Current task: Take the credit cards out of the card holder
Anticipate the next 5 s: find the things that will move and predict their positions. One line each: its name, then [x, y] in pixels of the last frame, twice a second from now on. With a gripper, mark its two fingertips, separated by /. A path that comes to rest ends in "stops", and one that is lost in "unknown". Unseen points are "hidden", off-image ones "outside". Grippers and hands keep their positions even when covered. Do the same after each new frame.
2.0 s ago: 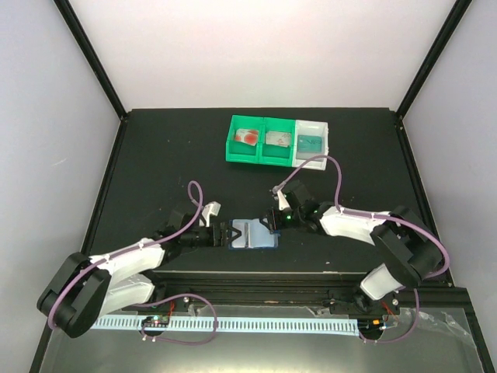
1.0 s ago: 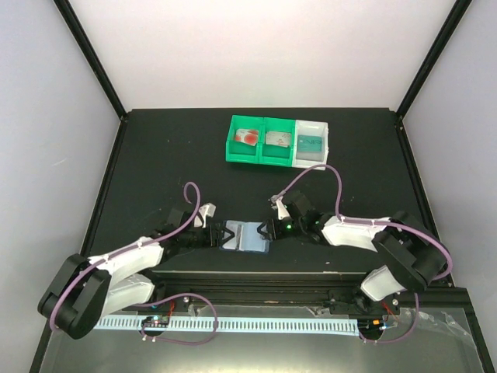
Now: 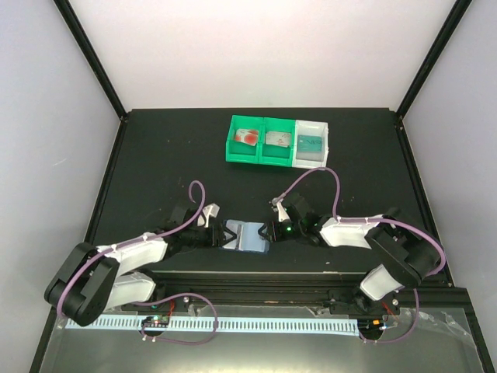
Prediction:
left gripper: [238, 236]/[233, 236] [236, 232]/[232, 234] [238, 233]/[233, 235] [237, 233]/[233, 235] [237, 234]/[234, 235] [240, 233]/[236, 235] [235, 232]/[231, 233] [237, 233]/[234, 235] [244, 232]/[240, 233] [251, 230]/[246, 232] [255, 231]/[250, 232]
right gripper: [258, 231]/[262, 234] [257, 230]/[262, 234] [257, 230]/[262, 234] [257, 230]/[262, 234] [257, 230]/[262, 234] [256, 230]/[262, 234] [256, 230]/[262, 234] [257, 230]/[262, 234] [260, 227]/[266, 233] [264, 223]/[270, 233] [265, 221]/[272, 232]

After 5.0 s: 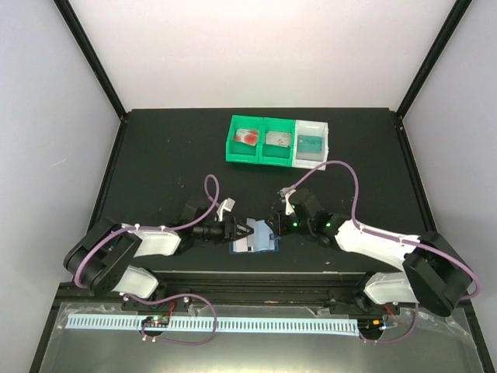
left gripper: [255, 231]/[250, 232] [271, 230]/[265, 232] [257, 223]/[252, 226] [248, 229]/[243, 231] [243, 232]/[238, 234] [243, 233]/[238, 234] [242, 234]/[238, 235] [244, 232]/[239, 234] [245, 232]/[240, 234] [252, 230]/[245, 232] [254, 226]/[248, 230]
right gripper: [265, 221]/[273, 232] [271, 221]/[276, 232] [261, 227]/[266, 232] [253, 233]/[258, 236] [248, 236]/[253, 237] [248, 235]/[253, 237] [248, 235]/[253, 237] [248, 235]/[253, 237] [249, 234]/[253, 236] [250, 233]/[255, 236] [255, 234]/[258, 237]

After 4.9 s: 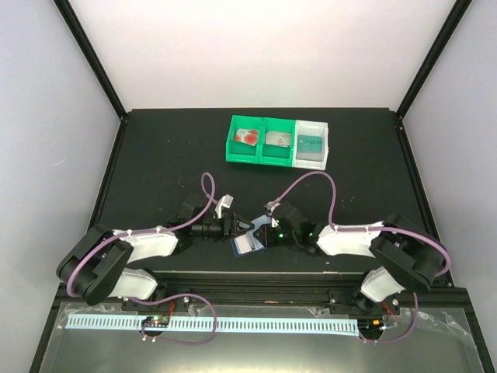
blue card holder: [253, 236] [252, 237] [251, 237] [248, 238] [244, 239] stops
white card with pink pattern: [244, 240] [242, 240] [241, 240] [237, 240] [233, 240] stops
left gripper: [256, 226]/[249, 229] [251, 228]/[246, 230] [247, 229]/[243, 231] [246, 229]/[242, 231] [254, 227]/[249, 229] [246, 231]/[241, 233] [238, 235]/[234, 236] [236, 236]/[233, 237] [238, 235]/[235, 236] [251, 237]/[246, 238] [256, 231]/[251, 233]
right gripper: [253, 234]/[257, 237] [258, 233]/[262, 236] [264, 232]/[266, 236] [266, 233]/[269, 237] [264, 235]/[267, 238] [265, 235]/[268, 237] [264, 235]/[268, 237] [263, 236]/[266, 239] [261, 237]/[264, 239] [263, 235]/[266, 238] [263, 232]/[267, 235]

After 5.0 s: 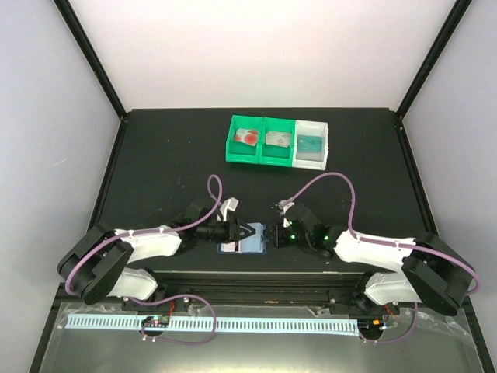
left gripper: [256, 231]/[251, 233] [233, 227]/[231, 230] [225, 236]/[223, 238] [222, 238]/[221, 240] [222, 239]/[221, 240] [224, 237]/[222, 239] [227, 235]/[225, 238] [226, 243]/[225, 244] stops
right gripper: [263, 232]/[267, 235] [248, 233]/[253, 236] [240, 241]/[244, 243] [236, 244]/[240, 245] [234, 243]/[238, 245] [236, 242]/[239, 244] [240, 242]/[242, 244] [240, 243]/[242, 245] [238, 243]/[241, 245] [240, 244]/[242, 245] [243, 243]/[245, 245]

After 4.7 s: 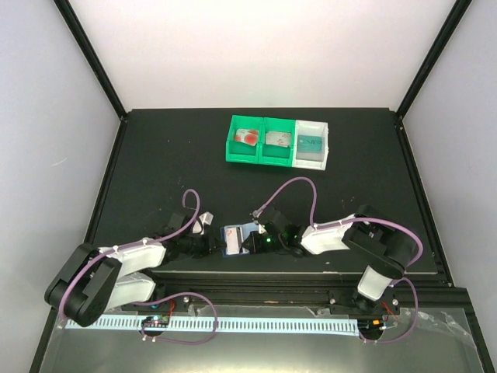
white card with pink pattern: [235, 241] [238, 240] [242, 239] [242, 238] [242, 238] [243, 237] [247, 234] [247, 230] [244, 225] [244, 223] [248, 222]
left gripper: [227, 244]/[225, 246] [229, 241]/[227, 243] [230, 238]/[229, 240] [236, 244]/[234, 246] [237, 243]/[236, 244] [237, 238]/[235, 240] [234, 223]/[233, 228] [232, 222]/[239, 234] [240, 226]/[248, 241] [242, 229]/[248, 237] [242, 227]/[246, 232]
right gripper: [241, 244]/[243, 246] [245, 243]/[247, 245] [248, 242]/[250, 243] [249, 241]/[251, 243] [248, 239]/[250, 241] [249, 240]/[251, 241] [252, 236]/[254, 238] [252, 232]/[254, 234] [250, 228]/[252, 230] [249, 226]/[251, 228] [253, 224]/[256, 227]

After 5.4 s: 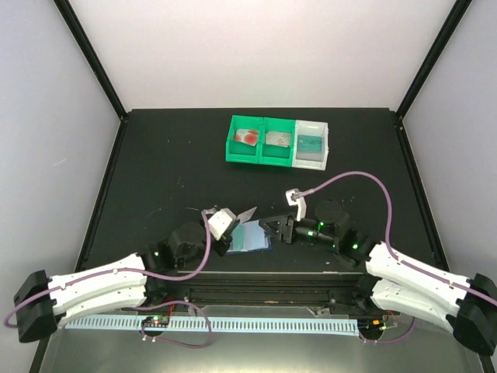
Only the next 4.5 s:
white card with pink pattern: [245, 217] [251, 217] [255, 220] [260, 211] [274, 177] [285, 145] [278, 136] [277, 136] [275, 142] [276, 149]
left gripper: [238, 219]/[240, 221] [244, 218]/[242, 221] [248, 221]/[246, 224] [246, 222]/[244, 225] [244, 224]/[240, 229] [241, 227]/[237, 232] [238, 229]/[234, 234] stops
right gripper: [259, 221]/[263, 228] [262, 225]/[266, 230] [265, 222]/[266, 226] [270, 215]/[271, 217] [279, 180]/[281, 182] [286, 147]/[289, 148] [278, 137]/[280, 139] [277, 135]/[278, 138] [280, 130]/[280, 139] [283, 129]/[283, 138]

